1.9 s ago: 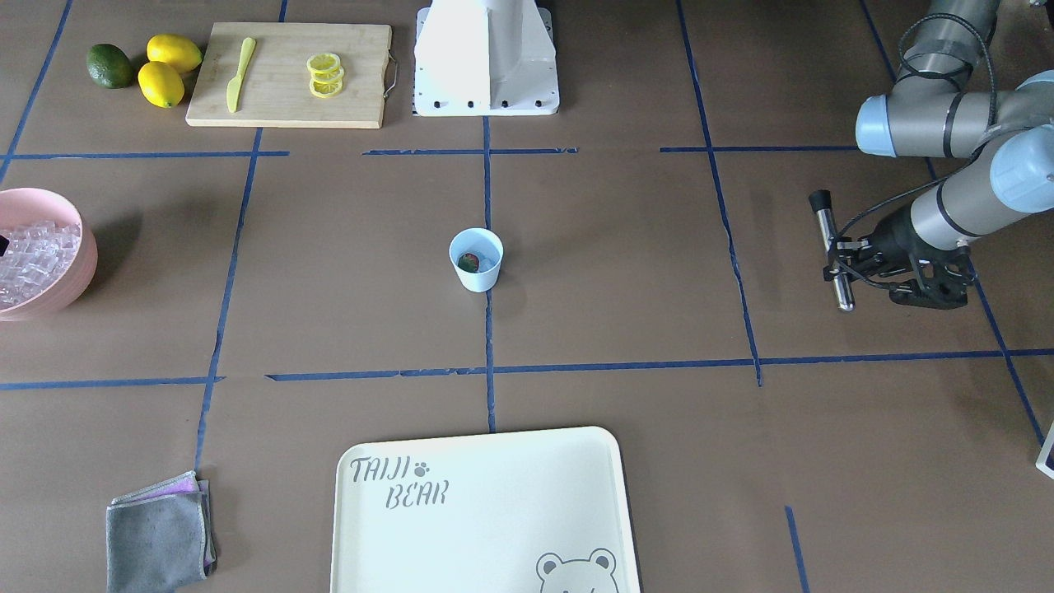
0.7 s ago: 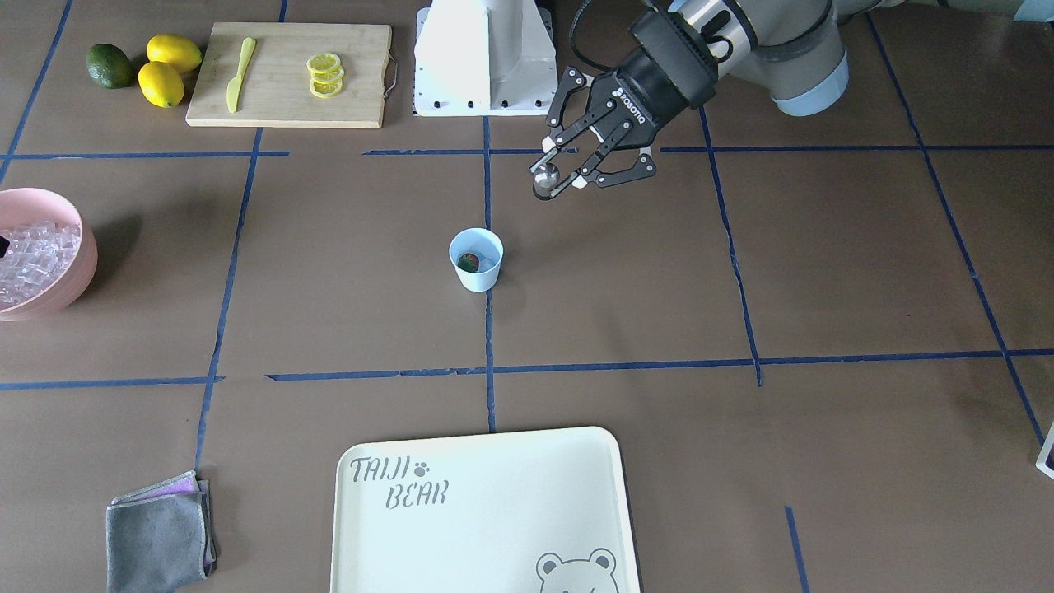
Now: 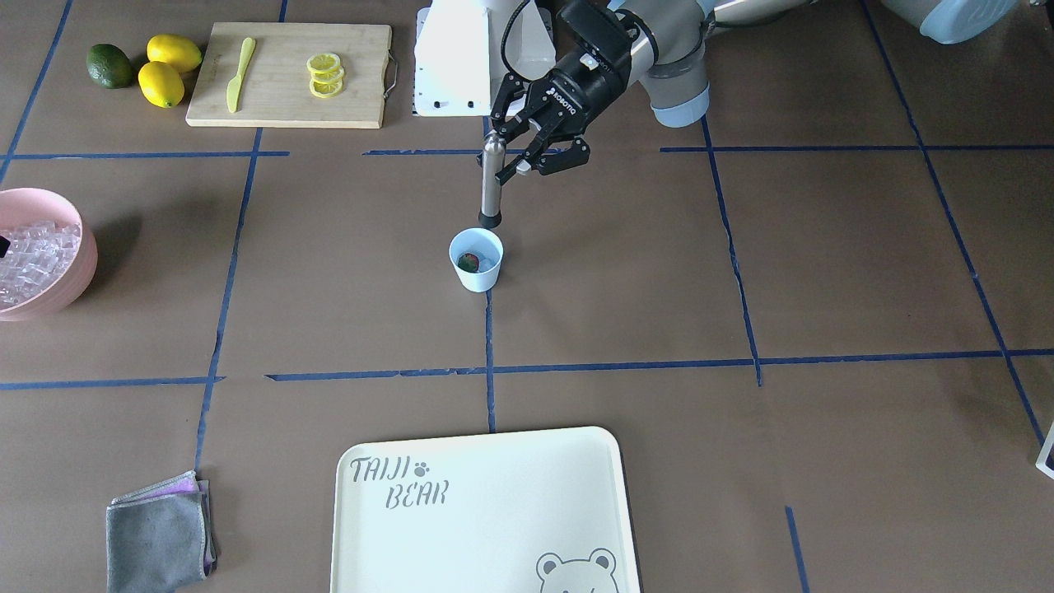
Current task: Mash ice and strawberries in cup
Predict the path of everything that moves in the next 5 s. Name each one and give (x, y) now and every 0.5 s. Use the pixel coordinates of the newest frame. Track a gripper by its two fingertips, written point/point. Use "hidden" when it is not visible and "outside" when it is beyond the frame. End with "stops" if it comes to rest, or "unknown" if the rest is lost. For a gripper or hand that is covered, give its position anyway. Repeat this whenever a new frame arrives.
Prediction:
steel muddler with black tip: (492, 183) (487, 196) (481, 210) (476, 222) (477, 225) (473, 218) (478, 209) (555, 223) (677, 251) (800, 280) (870, 263)
robot's left gripper: (495, 184)/(478, 168) (479, 196)/(462, 181) (473, 208)/(456, 194) (476, 218)/(460, 205) (477, 220)/(461, 207) (472, 213)/(456, 200) (475, 206)/(458, 192) (501, 222)/(481, 208) (630, 299)/(610, 288) (807, 318)/(788, 310) (926, 264)/(912, 263)

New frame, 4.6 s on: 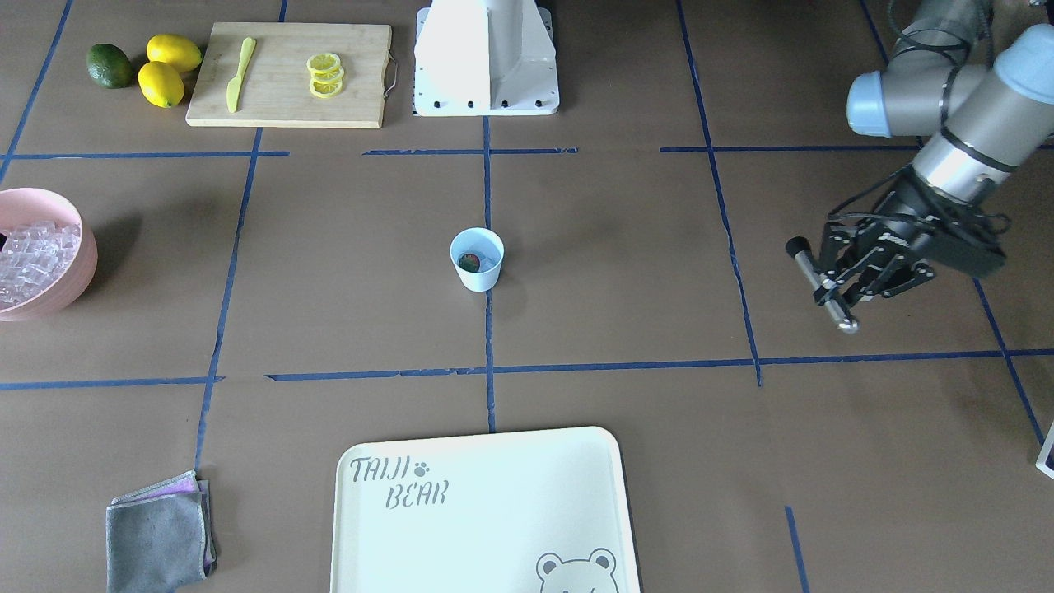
steel muddler with black tip: (822, 285) (880, 259) (935, 234) (932, 242) (929, 249) stops
robot's left gripper: (836, 312)/(818, 305) (932, 261)/(918, 260) (949, 260)/(935, 261) (942, 272)/(927, 272) (941, 276)/(925, 276) (941, 276)/(925, 276) (946, 277)/(930, 278) (958, 277)/(926, 278) (968, 276)/(919, 277) (974, 276)/(920, 270) outside/(1014, 248)
robot's right gripper: (1, 246)/outside (0, 245)/outside (0, 241)/outside (0, 239)/outside (0, 239)/outside (0, 239)/outside (0, 239)/outside (1, 239)/outside outside outside outside

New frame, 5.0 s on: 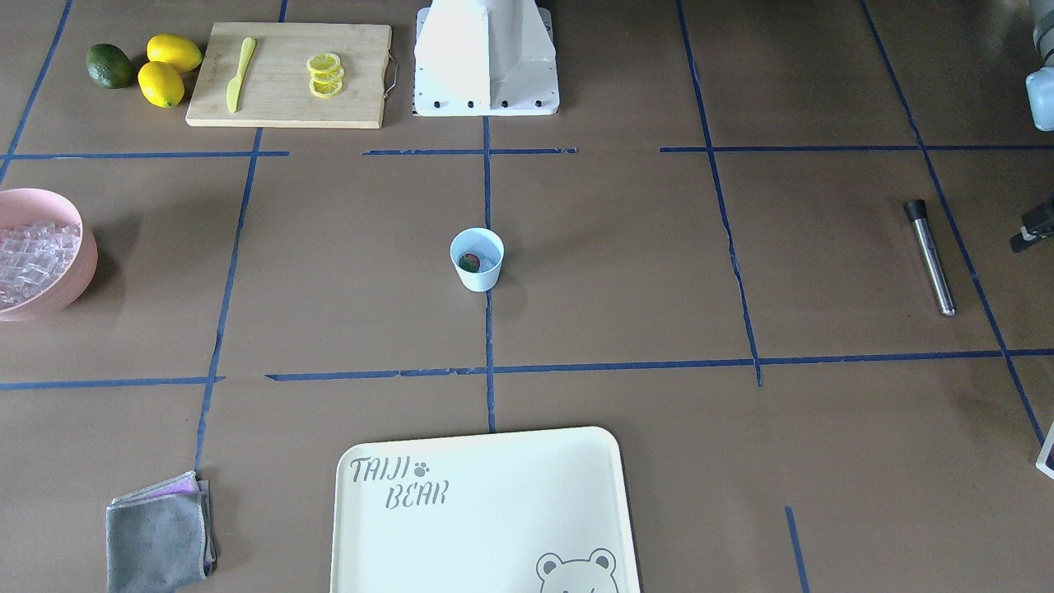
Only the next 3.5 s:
robot's left gripper: outside/(1015, 247) outside outside outside outside outside outside outside

